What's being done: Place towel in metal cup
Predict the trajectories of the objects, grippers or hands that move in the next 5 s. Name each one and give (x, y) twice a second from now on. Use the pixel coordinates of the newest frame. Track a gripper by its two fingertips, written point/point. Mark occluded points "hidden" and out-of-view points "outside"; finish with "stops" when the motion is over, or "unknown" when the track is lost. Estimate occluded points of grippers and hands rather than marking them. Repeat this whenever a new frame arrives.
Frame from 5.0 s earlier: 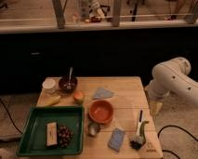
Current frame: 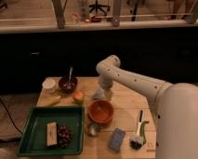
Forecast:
orange bowl: (101, 112) (102, 112) (102, 112) (102, 113) (103, 113) (103, 113) (104, 114) (104, 114) stops
robot gripper: (109, 100)/(106, 98) (109, 100)/(105, 98) (108, 101)/(105, 97) (108, 101)/(105, 97) (107, 101)/(104, 97) (107, 101)/(104, 97) (106, 102)/(104, 96) (106, 102)/(103, 96) stops

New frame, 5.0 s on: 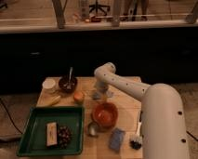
blue-gray towel: (103, 94) (101, 93) (99, 91) (97, 89) (95, 87) (93, 86) (92, 84) (90, 82) (88, 80) (86, 78) (83, 77)
robot gripper: (105, 102)/(102, 96) (102, 101)/(100, 94) (99, 99)/(97, 93) (96, 97)/(95, 92) (94, 95)/(92, 90) (91, 94)/(90, 89) (88, 92)/(87, 87) (86, 90)/(85, 86) (83, 89)/(82, 85) (80, 87)/(80, 83) (76, 85)/(76, 82)

